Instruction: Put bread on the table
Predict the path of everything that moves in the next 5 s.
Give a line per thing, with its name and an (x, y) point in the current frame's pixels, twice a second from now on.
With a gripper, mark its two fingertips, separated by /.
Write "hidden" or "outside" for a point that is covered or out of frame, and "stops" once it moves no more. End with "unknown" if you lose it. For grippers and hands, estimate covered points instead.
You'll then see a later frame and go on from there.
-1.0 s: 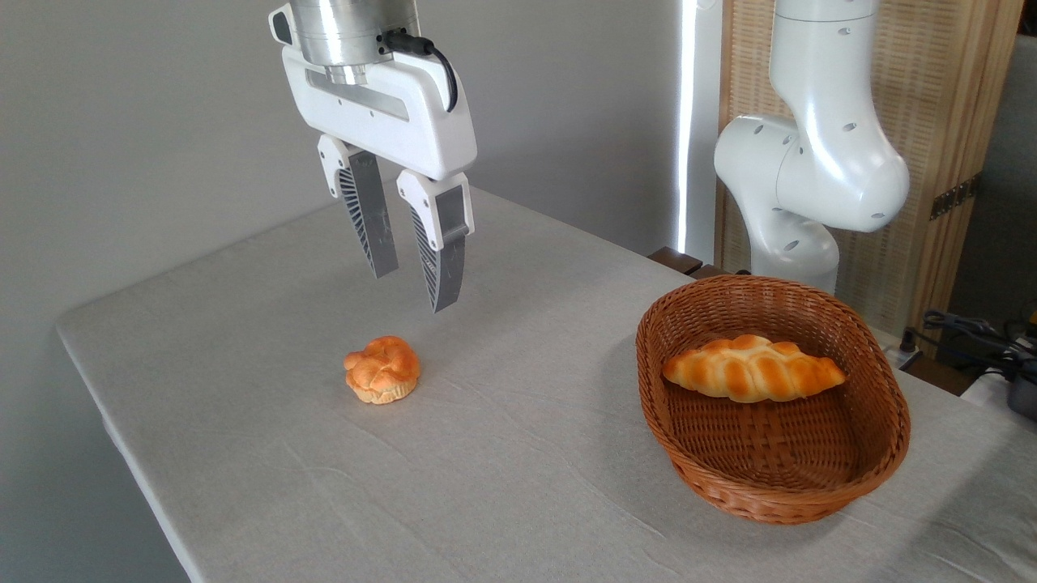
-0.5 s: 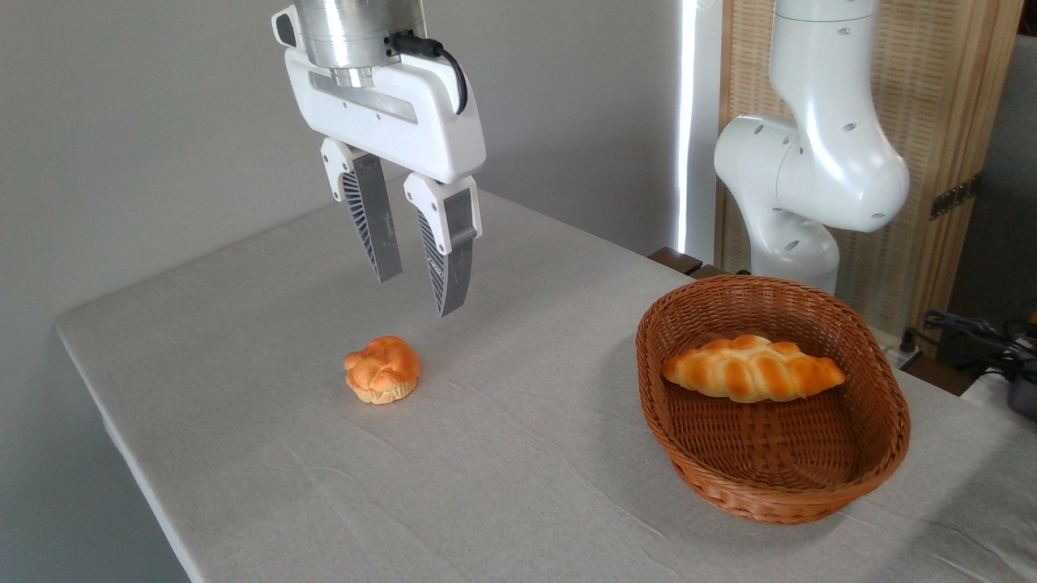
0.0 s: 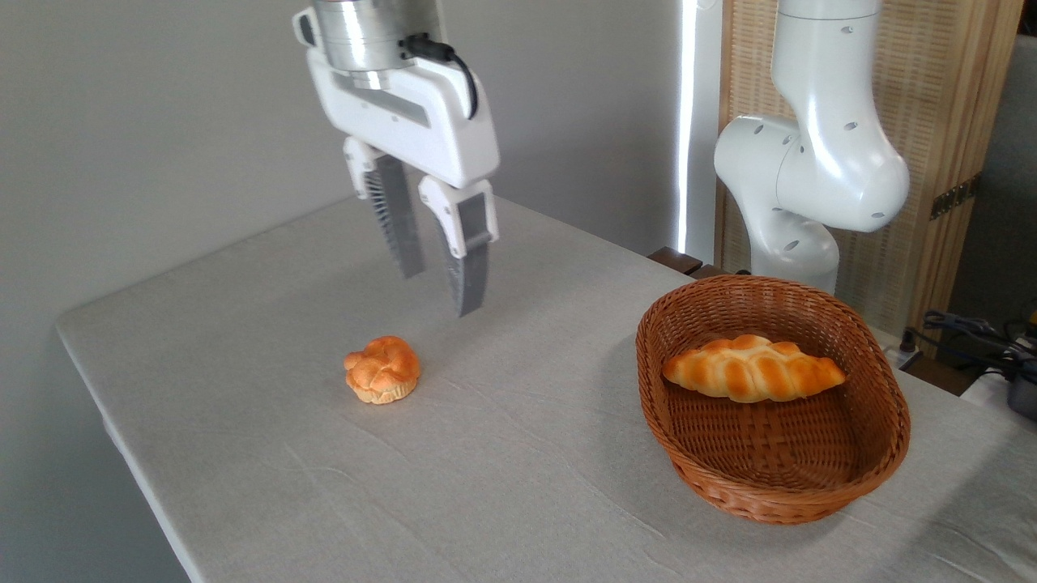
robot gripper: (415, 274)/(470, 311) (541, 256)/(570, 306) (665, 278)/(670, 335) (728, 299)/(718, 363) (735, 319)/(720, 385) (731, 334)/(717, 399) (731, 337)/(717, 403) (730, 338)/(718, 400) (729, 339)/(718, 395) (730, 338)/(719, 384) (732, 334)/(722, 368)

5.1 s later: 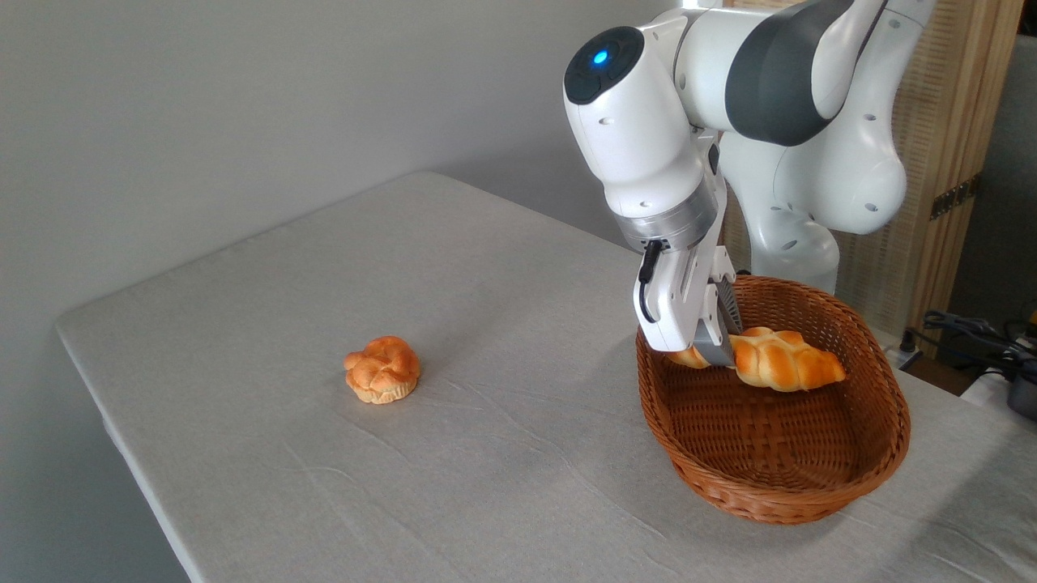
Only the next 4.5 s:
braided bread loaf: (755, 358) (690, 330) (625, 303) (485, 380) (463, 412) (466, 445) (484, 455) stops
robot gripper: (732, 334)/(723, 364) (668, 312)/(664, 338) (603, 290)/(604, 313) (463, 364)/(471, 392) (442, 390)/(450, 420) (435, 392)/(453, 436) (410, 357)/(442, 414) (372, 283)/(423, 330) (394, 259)/(452, 299) (380, 271)/(437, 308)

